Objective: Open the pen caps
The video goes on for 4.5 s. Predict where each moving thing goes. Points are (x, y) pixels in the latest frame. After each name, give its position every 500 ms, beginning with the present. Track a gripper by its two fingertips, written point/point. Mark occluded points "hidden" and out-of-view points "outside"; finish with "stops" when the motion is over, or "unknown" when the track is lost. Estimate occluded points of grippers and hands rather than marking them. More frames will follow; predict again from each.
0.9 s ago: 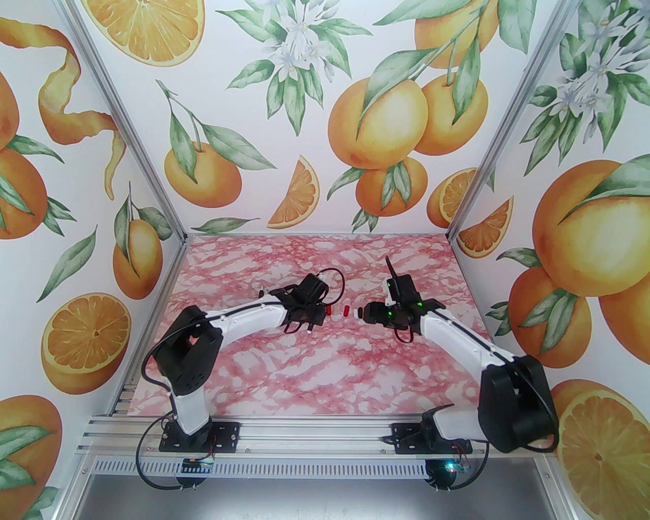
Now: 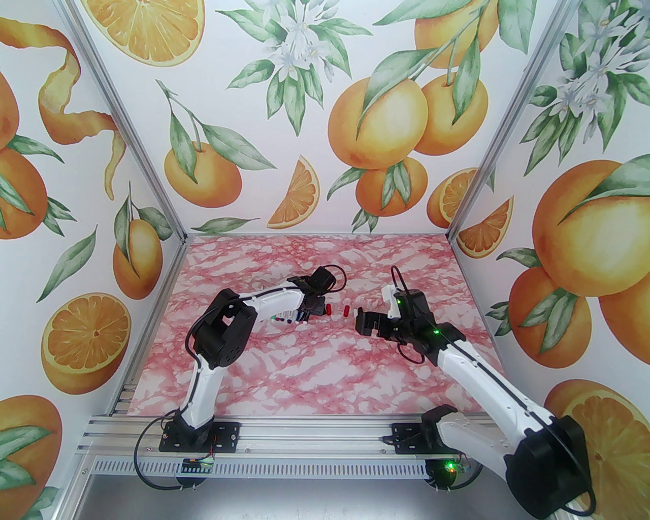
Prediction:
left gripper: (302, 316)/(308, 317) (300, 320)/(306, 321) (295, 244)/(305, 245) (226, 255)/(236, 255) (203, 279)/(213, 279) (209, 282)/(219, 282) (213, 278)/(223, 278) stops
right gripper: (385, 299)/(394, 297) (392, 295)/(402, 292) (408, 285)/(418, 284) (417, 286)/(428, 285) (424, 286)/(435, 286) (423, 283)/(434, 284) (422, 282)/(433, 284) (419, 281)/(430, 282) stops

